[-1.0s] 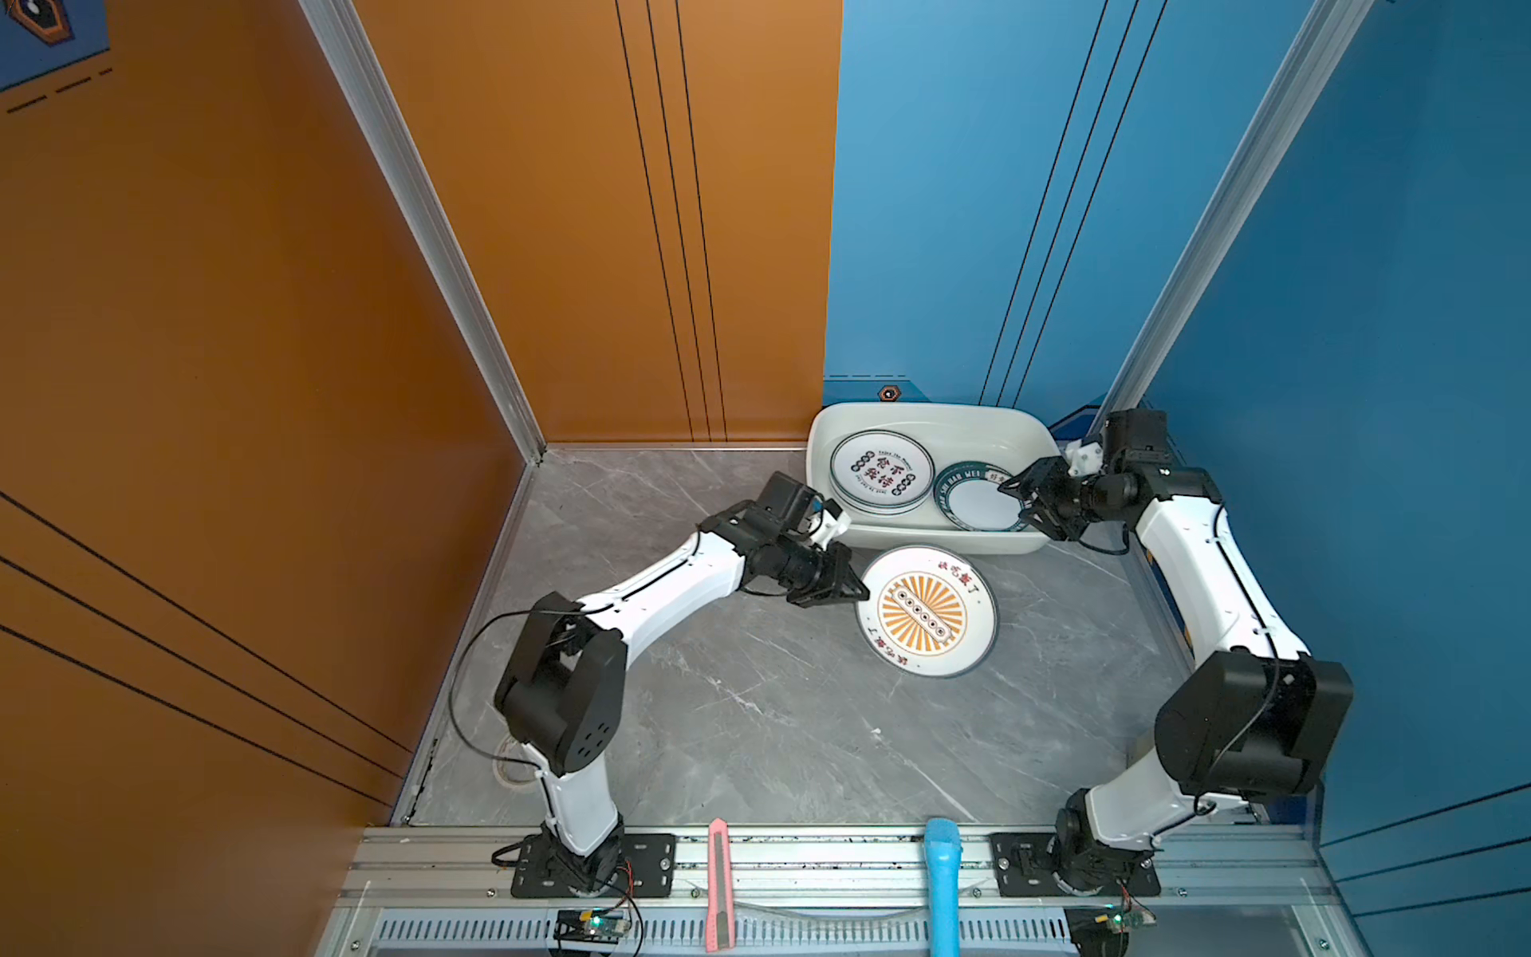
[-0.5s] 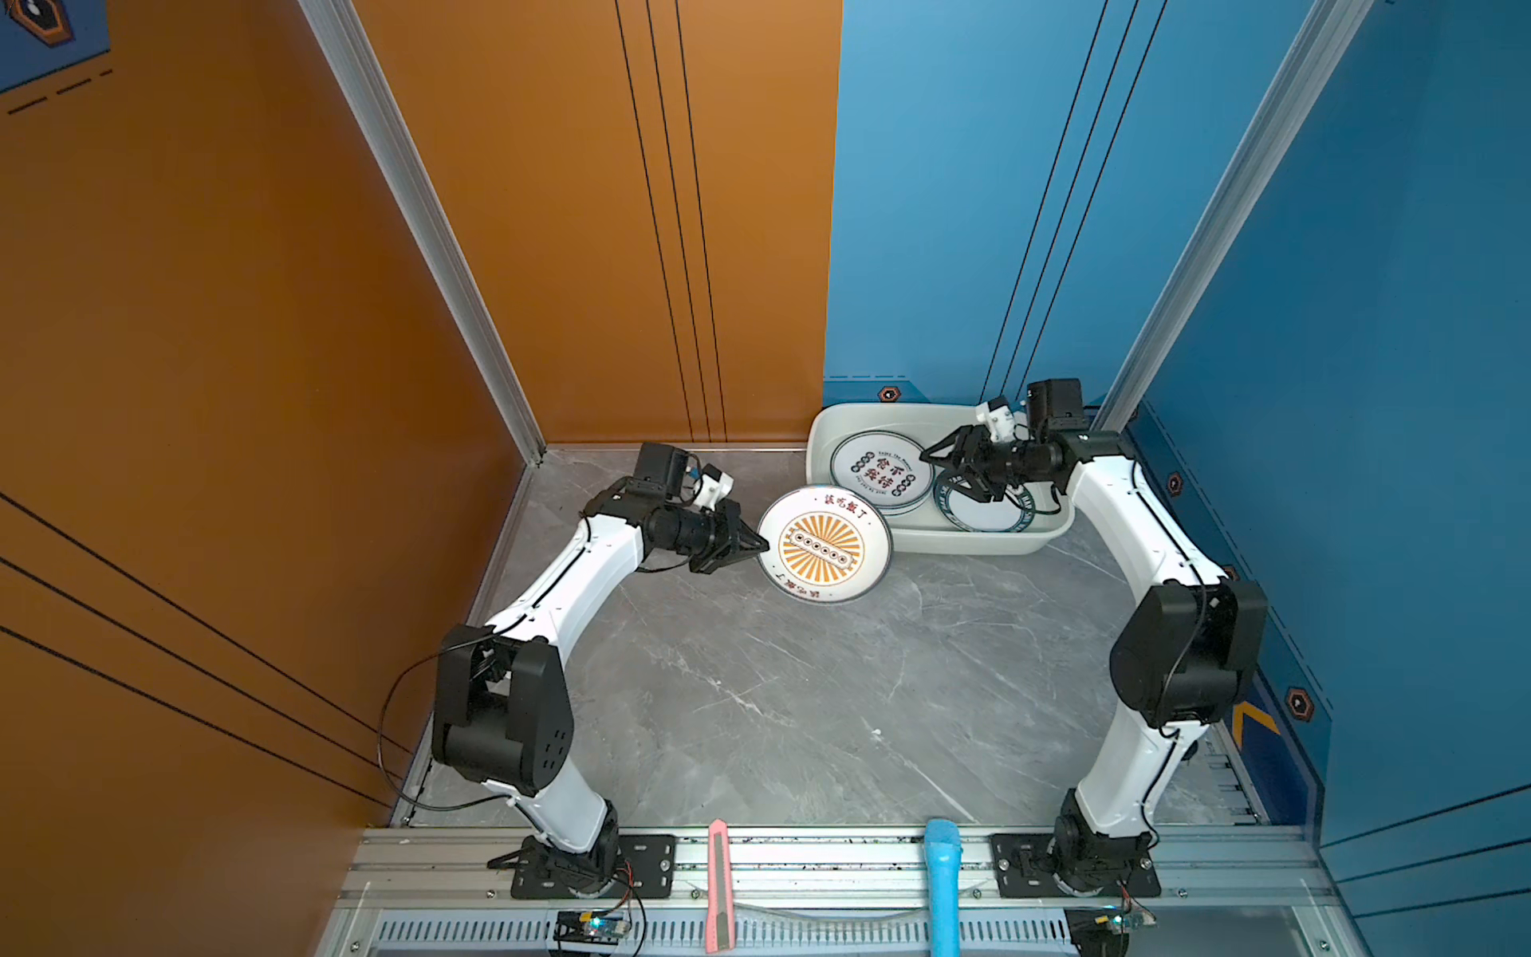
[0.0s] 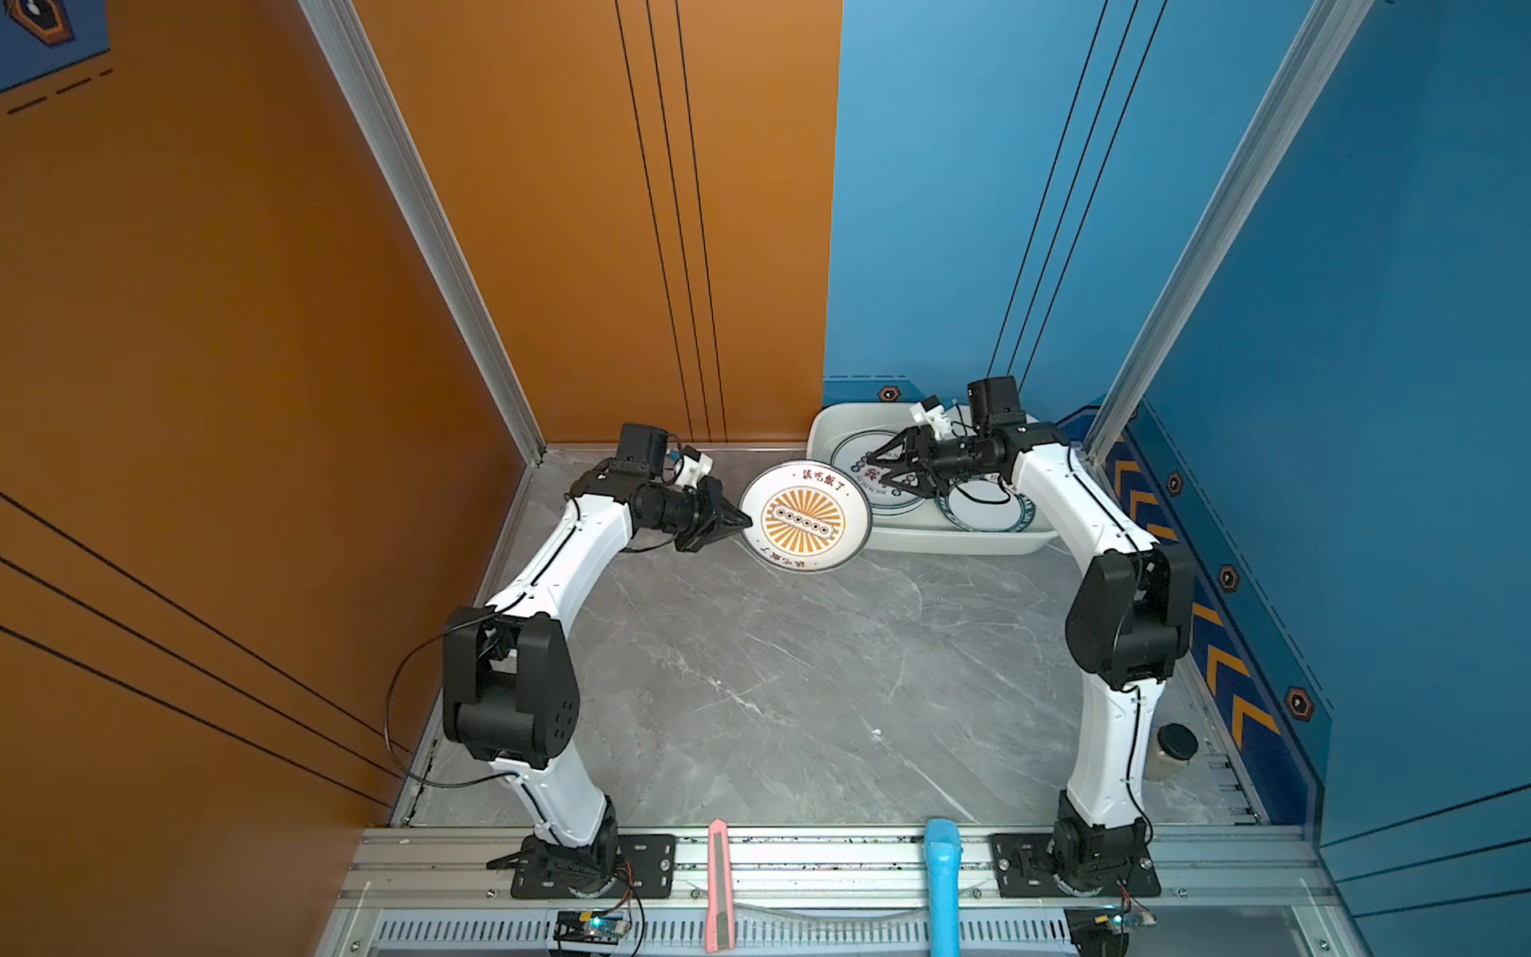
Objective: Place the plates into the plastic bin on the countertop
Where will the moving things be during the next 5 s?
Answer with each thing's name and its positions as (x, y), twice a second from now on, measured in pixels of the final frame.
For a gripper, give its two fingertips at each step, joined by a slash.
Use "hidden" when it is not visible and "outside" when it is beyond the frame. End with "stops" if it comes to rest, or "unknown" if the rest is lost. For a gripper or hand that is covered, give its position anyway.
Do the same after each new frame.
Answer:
white plate with orange sunburst: (806, 514) (808, 514) (821, 514) (829, 513) (843, 503) (876, 476) (905, 458) (898, 470) stops
robot's left gripper: (749, 524)/(751, 522) (752, 521)/(753, 519) (769, 522)/(771, 520) (766, 527)/(785, 511) (763, 522)/(783, 497) (759, 512)/(777, 487) (747, 528)/(768, 504) (725, 553)/(747, 530) (708, 556)/(729, 532) (700, 571)/(721, 546) (696, 576)/(717, 552)
robot's right gripper: (868, 461)/(881, 479) (849, 478)/(860, 494) (846, 516)/(848, 520) (853, 513)/(855, 516) (858, 511)/(860, 514) (910, 467)/(913, 471) (928, 469)/(931, 473) (920, 473)/(922, 478) (911, 470)/(913, 475) (903, 478)/(914, 493) (926, 460)/(946, 487)

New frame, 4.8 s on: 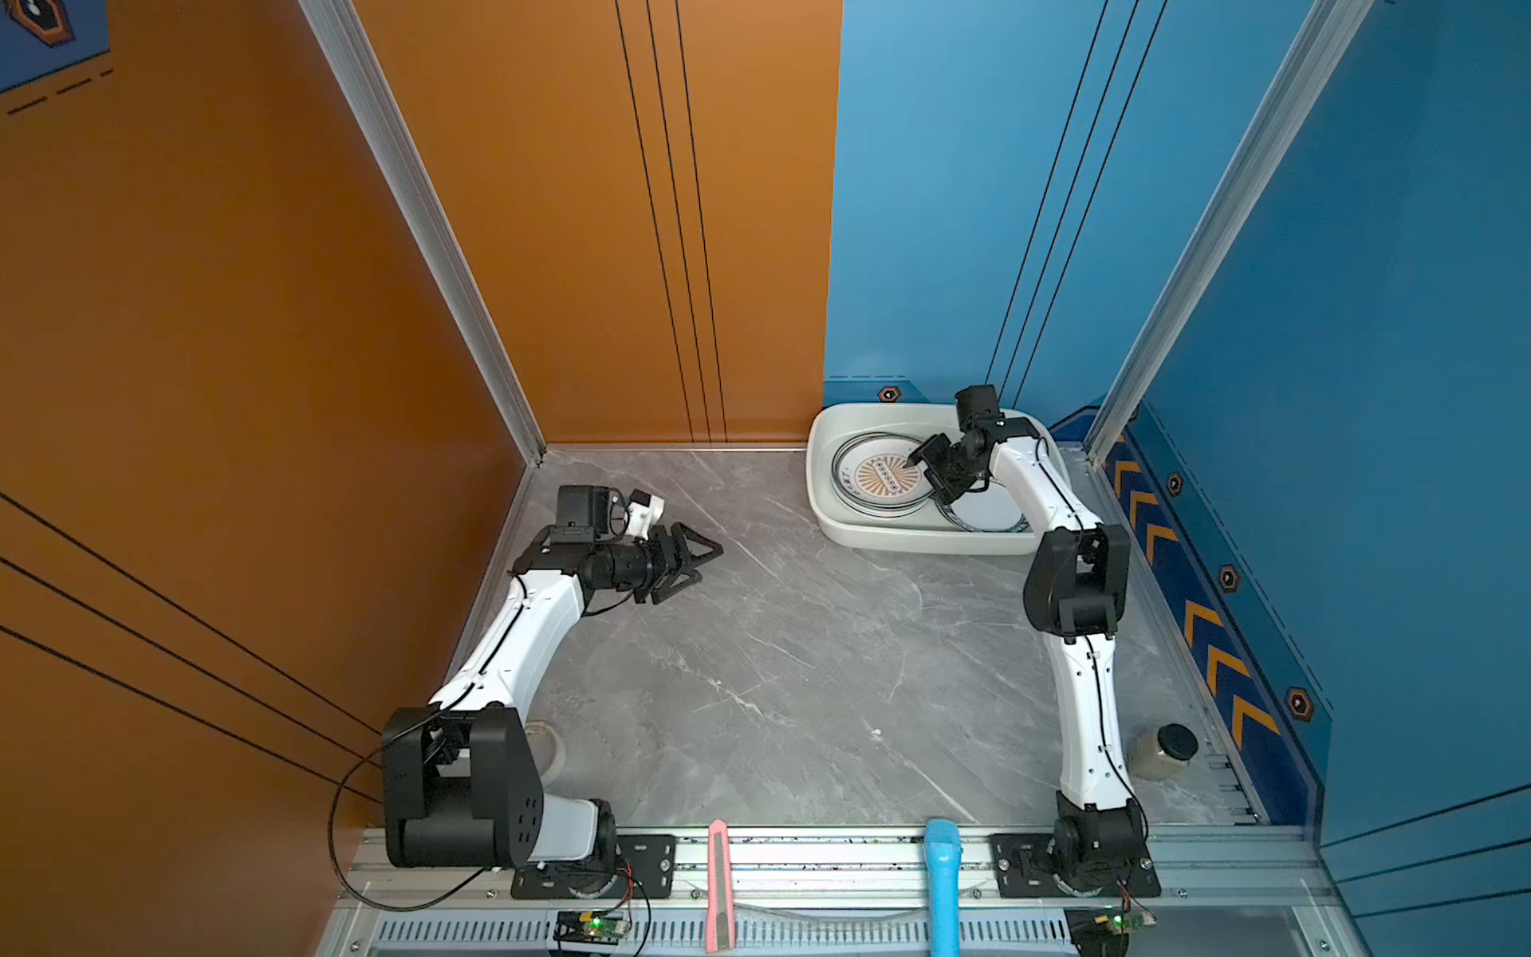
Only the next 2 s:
robot's left gripper: (699, 574)/(720, 550) (669, 575)/(699, 551) (587, 588)/(642, 566) (595, 590)/(652, 584) (597, 579)/(655, 575)
robot's right gripper: (907, 466)/(927, 492) (966, 431)/(991, 460) (1043, 507)/(1103, 535) (1064, 587)/(1126, 615) (1008, 584)/(1068, 597)

